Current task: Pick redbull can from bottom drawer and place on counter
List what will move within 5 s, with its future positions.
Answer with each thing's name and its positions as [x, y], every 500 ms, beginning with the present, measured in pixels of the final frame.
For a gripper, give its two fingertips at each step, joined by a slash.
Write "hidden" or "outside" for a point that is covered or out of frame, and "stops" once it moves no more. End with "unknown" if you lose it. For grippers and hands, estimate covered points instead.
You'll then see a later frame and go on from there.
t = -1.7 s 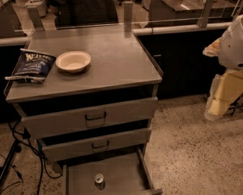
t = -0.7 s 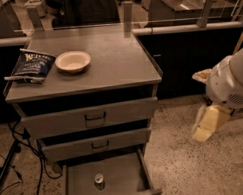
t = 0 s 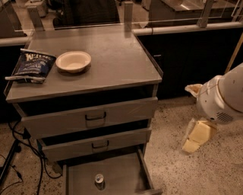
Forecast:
robot gripper: [184, 152]/[185, 88] [168, 164]/[170, 103] [153, 174]/[157, 118] [144, 180]/[147, 128] [138, 186]/[142, 134] [132, 191]/[137, 140] [120, 193]/[126, 147] [113, 192]/[119, 147] [115, 191]/[120, 148] [117, 189]/[121, 150] [119, 190]/[122, 151]

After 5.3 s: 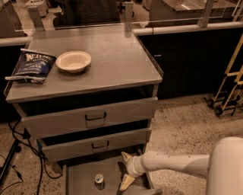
robot gripper: [121, 190]/[122, 153] [120, 191]/[122, 153] [117, 192]/[120, 156] [113, 193]/[116, 158] [110, 193]/[114, 160] [106, 193]/[110, 162] [103, 193]/[106, 162] [101, 193]/[104, 163] [99, 193]/[102, 166] [98, 193]/[101, 168] [95, 191]/[99, 173]

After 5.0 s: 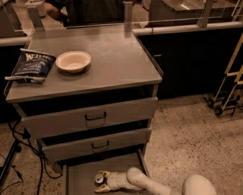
Red Bull can: [100, 182] [100, 182] [99, 182] [99, 182] [101, 180] [102, 177] [104, 173] [107, 169] [107, 167] [109, 162] [111, 159]
robot gripper: [95, 191]/[99, 173] [95, 188]/[96, 176] [95, 186]/[96, 177] [95, 186]/[96, 176] [96, 184]/[97, 175] [97, 181]/[99, 171] [99, 176]/[100, 166] [102, 171]/[103, 161] [103, 169]/[104, 159] [104, 164]/[106, 154] [107, 162]/[108, 151]

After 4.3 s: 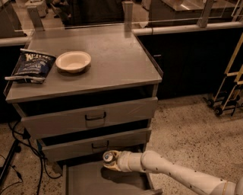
Red Bull can: [109, 163] [111, 160] [113, 157] [114, 156] [116, 153] [119, 147] [124, 137] [125, 134] [126, 121] stops
robot gripper: [104, 165]/[105, 155] [106, 163]/[107, 152] [108, 160]/[110, 150] [109, 159]/[111, 148] [111, 156]/[113, 145] [114, 150]/[116, 139] [118, 139]/[121, 129] [119, 137]/[122, 126] [120, 123]/[123, 112] stops

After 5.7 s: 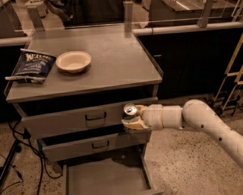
Red Bull can: [129, 118] [132, 103] [135, 98] [139, 94] [148, 84] [150, 78] [155, 62] [152, 56] [147, 46] [147, 43] [142, 45]
robot gripper: [122, 121]/[126, 110] [124, 107]/[128, 95] [126, 102]/[130, 90] [130, 98]/[135, 86] [139, 88]/[144, 75] [141, 82]/[146, 69] [145, 67]/[151, 54] [143, 60]/[148, 48] [139, 48]/[144, 37] [138, 46]/[144, 34] [135, 47]/[139, 36]

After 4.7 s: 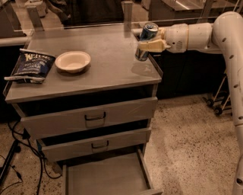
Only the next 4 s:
Red Bull can: [147, 42] [140, 46] [137, 51] [136, 54] [135, 55] [133, 57] stops
robot gripper: [138, 45]/[144, 34] [133, 49]/[137, 38] [130, 53]/[134, 43] [129, 57]/[132, 46] [128, 58]/[132, 47] [127, 59]/[130, 49] [127, 59]/[130, 49] [126, 60]/[130, 49] [125, 63]/[129, 47]

